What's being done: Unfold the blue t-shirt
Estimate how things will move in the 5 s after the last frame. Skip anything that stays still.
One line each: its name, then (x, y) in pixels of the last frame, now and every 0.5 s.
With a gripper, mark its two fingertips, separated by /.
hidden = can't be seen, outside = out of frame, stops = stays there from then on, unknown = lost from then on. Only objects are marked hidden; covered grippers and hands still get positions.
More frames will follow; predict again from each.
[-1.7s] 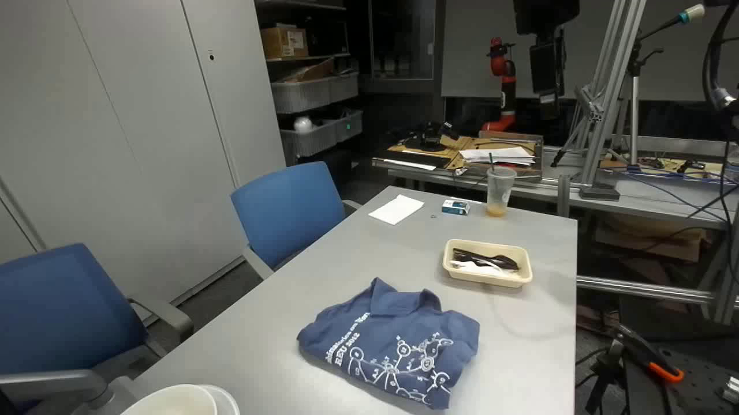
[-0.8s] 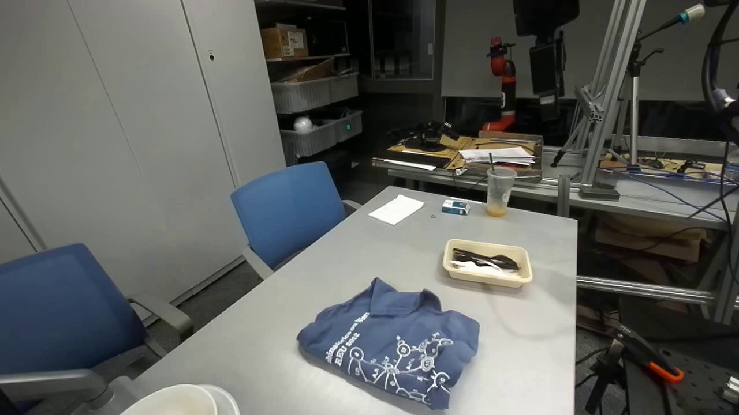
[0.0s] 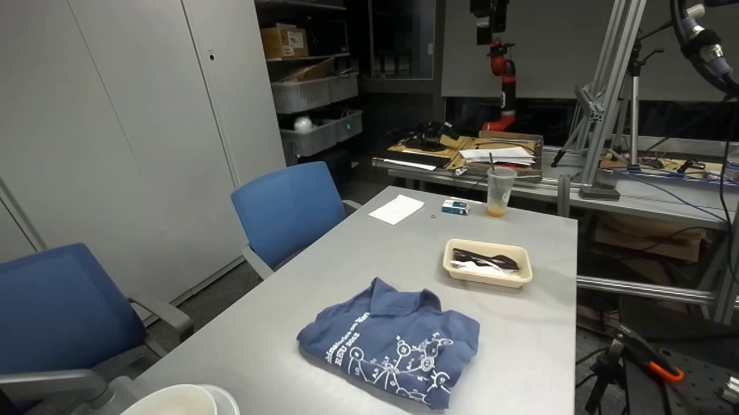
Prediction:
gripper: (499, 30)/(485, 43) (491, 39)/(477, 53) (460, 142)/(449, 164) (465, 182)/(455, 209) (465, 197)/(455, 225) (474, 245)/(466, 275) (485, 266)/(478, 298) (477, 262)/(470, 292) (445, 237)/(434, 265) (441, 240)/(430, 269) (397, 266)/(384, 296)

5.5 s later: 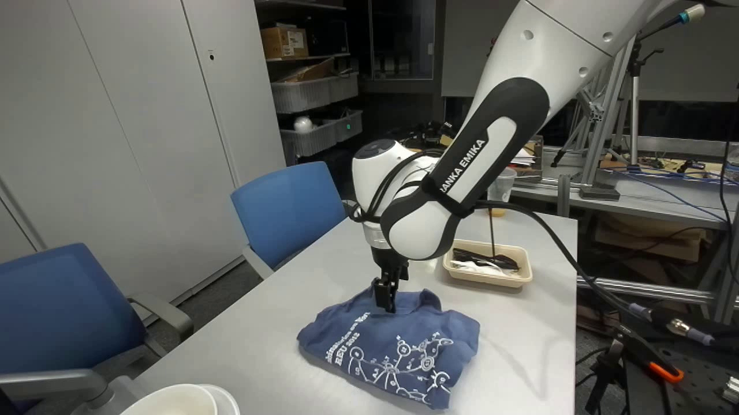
blue t-shirt: (391, 342) (391, 342) (391, 342) (391, 342) (391, 342) (391, 342) (389, 343) (378, 348) (367, 352) (361, 372) (358, 377)
gripper: (404, 279)/(392, 310) (417, 281)/(406, 310) (427, 277)/(417, 306) (424, 285)/(418, 308) (422, 295)/(420, 300) (418, 295)/(418, 295) (397, 289)/(397, 289) (354, 303)/(354, 304) (302, 377)/(302, 379) outside outside

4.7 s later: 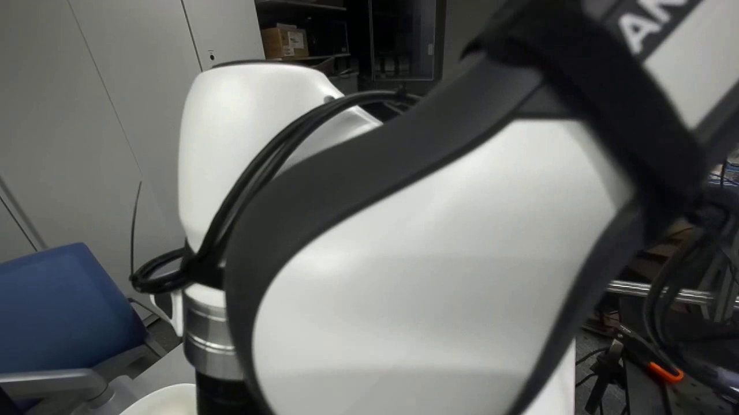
gripper: outside outside (313, 374)/outside (330, 343)/(316, 399) (354, 351)/(343, 398) (363, 372)/(359, 391) (366, 378)/(366, 379) (366, 365)/(363, 379) (362, 355)/(353, 396) (367, 371)/(362, 399) (363, 383)/(363, 387)

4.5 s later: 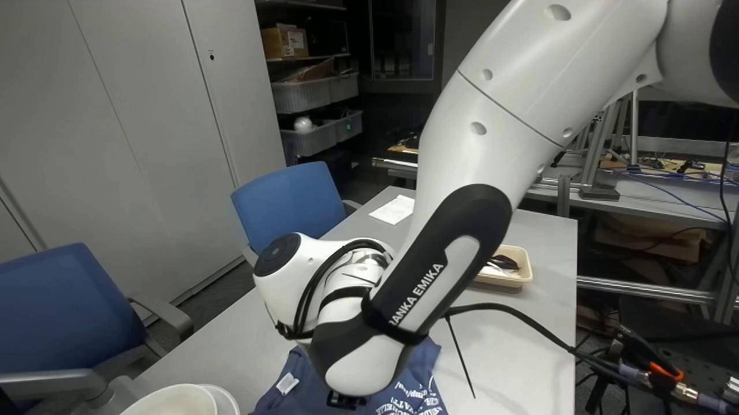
blue t-shirt: (358, 378) (359, 377) (360, 376) (361, 375) (378, 383) (394, 391) (407, 397) (410, 397) (410, 397) (411, 396) (408, 389)
gripper: (367, 370)/(361, 400) (363, 383)/(363, 388) (362, 374)/(361, 378) (405, 335)/(405, 339) (468, 364)/(469, 368) outside outside outside outside (372, 403)/outside (368, 395)/outside

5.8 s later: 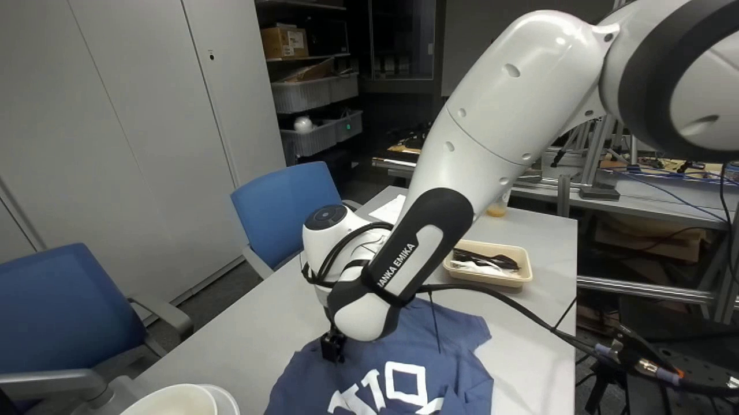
blue t-shirt: (389, 369) (381, 367) (380, 367) (380, 367) (380, 367) (374, 364) (355, 356) (347, 352) (345, 349) stops
gripper: (360, 324)/(341, 358) (352, 308)/(333, 340) (372, 296)/(351, 328) (414, 326)/(389, 356) (415, 333)/(387, 356) (410, 333)/(381, 353) (384, 317)/(358, 339) (366, 294)/(345, 320) (356, 280)/(337, 307) (363, 268)/(341, 296) (397, 282)/(374, 312)

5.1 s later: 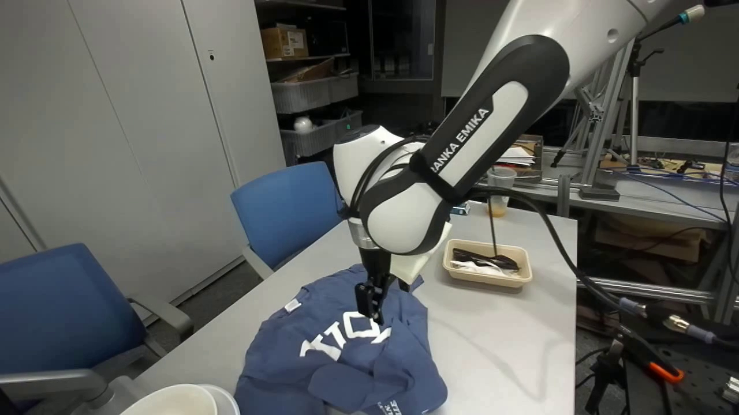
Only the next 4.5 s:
blue t-shirt: (342, 346) (342, 346) (342, 346) (342, 346) (342, 346) (342, 346) (345, 346) (345, 351) (347, 361) (349, 366)
gripper: (403, 288)/(380, 319) (416, 317)/(392, 347) (415, 312)/(392, 338) (406, 316)/(388, 336) (402, 320)/(391, 333) (392, 324)/(391, 325) (409, 318)/(408, 319) (457, 385)/(457, 386) outside outside

